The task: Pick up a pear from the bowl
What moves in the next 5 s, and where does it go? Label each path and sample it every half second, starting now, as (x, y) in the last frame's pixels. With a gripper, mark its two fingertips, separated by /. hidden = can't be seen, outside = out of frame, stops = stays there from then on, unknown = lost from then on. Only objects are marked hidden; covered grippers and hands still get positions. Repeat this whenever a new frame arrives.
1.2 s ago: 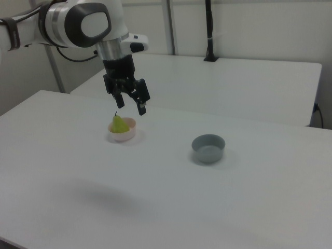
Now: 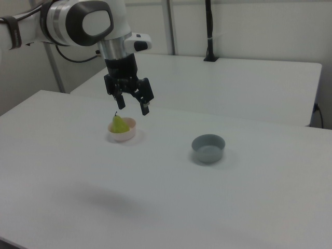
green pear: (120, 126) (120, 126) (120, 126) (120, 126) (120, 126) (120, 126) (120, 126) (120, 125) (120, 125) (122, 113) (124, 96)
gripper: (146, 114)/(124, 108) (142, 113)/(121, 107) (133, 101)/(111, 95) (127, 97)/(106, 94) (126, 101)/(107, 99) (124, 116)/(106, 116) (127, 123)/(109, 123) (126, 127)/(112, 128) (126, 127)/(112, 127) (124, 108)/(110, 109) (129, 95)/(114, 95)

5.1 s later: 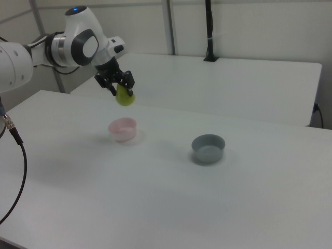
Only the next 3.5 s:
green pear: (125, 94) (143, 98) (144, 117) (144, 137) (145, 152) (146, 153) stops
gripper: (131, 95)/(116, 95) (151, 99)/(135, 99) (154, 120)/(136, 119) (152, 140)/(135, 140) (153, 152)/(136, 153) (155, 151)/(135, 152) (153, 141)/(131, 139) (135, 117)/(114, 112)

